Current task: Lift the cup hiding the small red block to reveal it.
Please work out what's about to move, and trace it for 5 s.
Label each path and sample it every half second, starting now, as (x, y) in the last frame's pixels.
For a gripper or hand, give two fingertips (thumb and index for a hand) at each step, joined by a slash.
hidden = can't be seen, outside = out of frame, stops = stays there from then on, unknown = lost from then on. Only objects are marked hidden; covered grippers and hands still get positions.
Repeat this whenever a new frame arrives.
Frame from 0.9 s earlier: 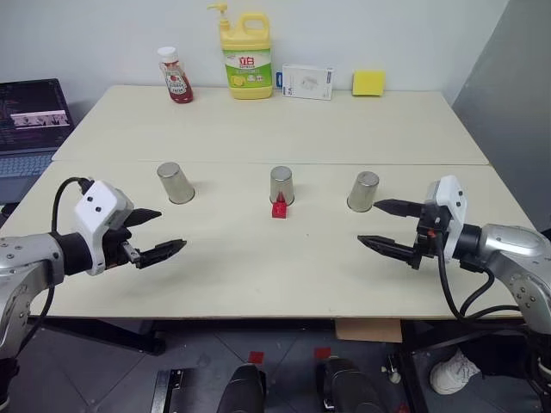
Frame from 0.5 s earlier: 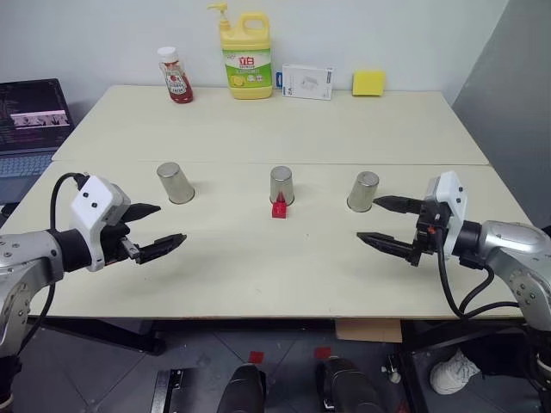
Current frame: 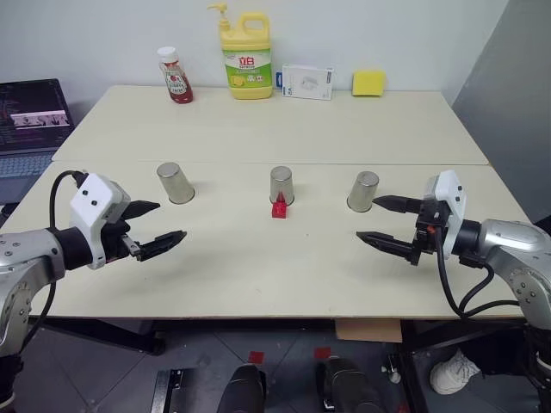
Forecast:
steel cup: (282, 185) (282, 185) (279, 170) (277, 176) (192, 167) (176, 183) (176, 183) (179, 183) (183, 183) (152, 163) (138, 192)
steel cup: (176, 183) (176, 183) (176, 183) (176, 183) (231, 190) (265, 185) stops
small red block: (279, 210) (279, 210) (279, 210) hidden hidden hidden hidden hidden hidden (189, 190) (189, 190)
left gripper: (160, 205)/(187, 232) (164, 203)/(190, 232) (164, 201)/(188, 229) (163, 201)/(187, 229) (160, 203)/(184, 229) (154, 187)/(184, 205) (156, 180)/(186, 192) (162, 178)/(192, 186) (168, 176)/(197, 180) (137, 154)/(168, 158) (121, 183)/(152, 185)
right gripper: (372, 200)/(356, 233) (384, 202)/(366, 233) (390, 199)/(371, 231) (392, 199)/(372, 231) (388, 200)/(368, 234) (364, 202)/(348, 239) (340, 202)/(327, 242) (337, 197)/(324, 238) (333, 193)/(321, 234) (330, 193)/(318, 234) (326, 194)/(315, 234)
hand on the left: outside (416, 120)/(397, 126) (313, 161)/(292, 155) (287, 182)/(264, 172) (208, 161)/(194, 143) (257, 62)/(244, 29) outside outside outside outside outside
hand on the right: outside outside outside (234, 118)/(226, 100) (242, 187)/(230, 195) (285, 145)/(270, 127) outside outside outside outside outside

